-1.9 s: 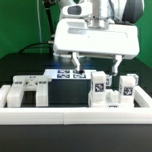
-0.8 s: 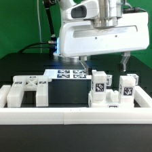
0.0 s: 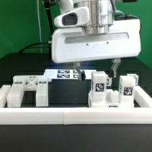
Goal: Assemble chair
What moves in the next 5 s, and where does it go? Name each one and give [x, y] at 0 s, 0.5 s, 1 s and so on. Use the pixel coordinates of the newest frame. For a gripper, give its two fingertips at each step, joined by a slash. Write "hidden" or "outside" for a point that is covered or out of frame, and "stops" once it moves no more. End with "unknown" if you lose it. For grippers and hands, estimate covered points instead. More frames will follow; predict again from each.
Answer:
white chair leg: [99, 86] [98, 86] [100, 87] [104, 87] [109, 86] [111, 87] stops
white chair seat: [111, 101] [111, 101] [115, 102] [120, 103] [124, 102] stops
white chair leg: [127, 90] [127, 90] [131, 91] [136, 92] [140, 91] [141, 90] stops
gripper: [83, 80]/[110, 77] [91, 80]/[103, 78] [94, 79]/[106, 79] [101, 79]/[111, 80] [109, 79]/[116, 81] [110, 79]/[119, 82] [103, 79]/[125, 81] [98, 80]/[126, 80] [97, 81]/[124, 79] [102, 81]/[118, 80] [105, 81]/[117, 80]

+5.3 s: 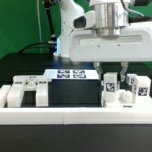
gripper: [106, 81]/[118, 81] [109, 80]/[117, 82] [109, 80]/[117, 82] [101, 80]/[125, 82] [98, 81]/[126, 81] [97, 83]/[125, 81] [105, 83]/[117, 82] [104, 83]/[117, 82] [107, 82]/[118, 83] [111, 82]/[118, 83] [105, 81]/[122, 84]

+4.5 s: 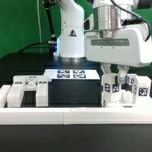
gripper: [111, 82]/[118, 83] [105, 81]/[122, 84] [101, 81]/[128, 83] [99, 82]/[127, 82] [105, 83]/[120, 82] [106, 83]/[118, 82] [106, 82]/[118, 83] [107, 82]/[116, 83] [106, 81]/[116, 83] [97, 81]/[124, 83] [95, 82]/[123, 83]

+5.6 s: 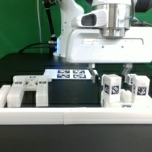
white chair leg: [141, 89] [141, 89] [141, 90] [141, 90] [140, 90] [140, 90] [140, 90] [140, 90] [138, 90] [139, 90] [141, 89]
gripper: [97, 83]/[120, 82] [103, 82]/[115, 82] [106, 82]/[118, 83] [109, 82]/[118, 84] [106, 81]/[121, 85] [100, 80]/[125, 84] [98, 81]/[126, 83] [96, 82]/[123, 83] [102, 82]/[117, 83] [103, 82]/[116, 83] [107, 81]/[117, 83]

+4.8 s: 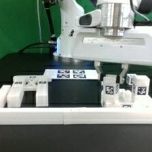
white chair leg: [111, 89] [113, 89] [113, 89] [113, 89] [113, 89] [113, 89] [112, 89] [109, 89] [106, 89] stops
white chair seat: [124, 101] [124, 101] [124, 101] [124, 101] [124, 101] [124, 101] [124, 101] [122, 102] [119, 102] stops
white chair leg: [141, 89] [141, 89] [141, 89] [141, 89] [141, 89] [141, 89] [140, 90] [138, 91] [136, 92] stops
gripper: [106, 81]/[118, 83] [107, 81]/[116, 83] [107, 80]/[117, 83] [100, 80]/[125, 84] [98, 80]/[126, 83] [97, 81]/[125, 83] [103, 81]/[118, 82] [104, 81]/[116, 82] [101, 81]/[113, 82] [99, 71]/[123, 73] [95, 70]/[122, 72]

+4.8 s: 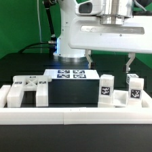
white chair leg: [106, 89] [106, 89] [106, 89] [106, 89] [106, 89] [107, 89] [109, 89] [105, 89] [103, 80] [99, 69] [95, 72]
white chair seat: [120, 102] [120, 102] [120, 102] [120, 102] [120, 102] [120, 102] [123, 102] [119, 101] [117, 93] [113, 84] [109, 82]
white chair leg: [136, 92] [136, 92] [136, 92] [136, 92] [136, 92] [136, 92] [138, 92] [135, 91] [133, 81] [130, 71] [125, 74]
gripper: [95, 70]/[122, 72] [97, 75]/[124, 77] [95, 83]/[121, 86] [94, 84]/[120, 87] [95, 93]/[120, 96] [95, 96]/[119, 99] [95, 97]/[118, 100] [102, 98]/[111, 99] [100, 94]/[109, 95] [95, 75]/[105, 76] [93, 75]/[103, 76]

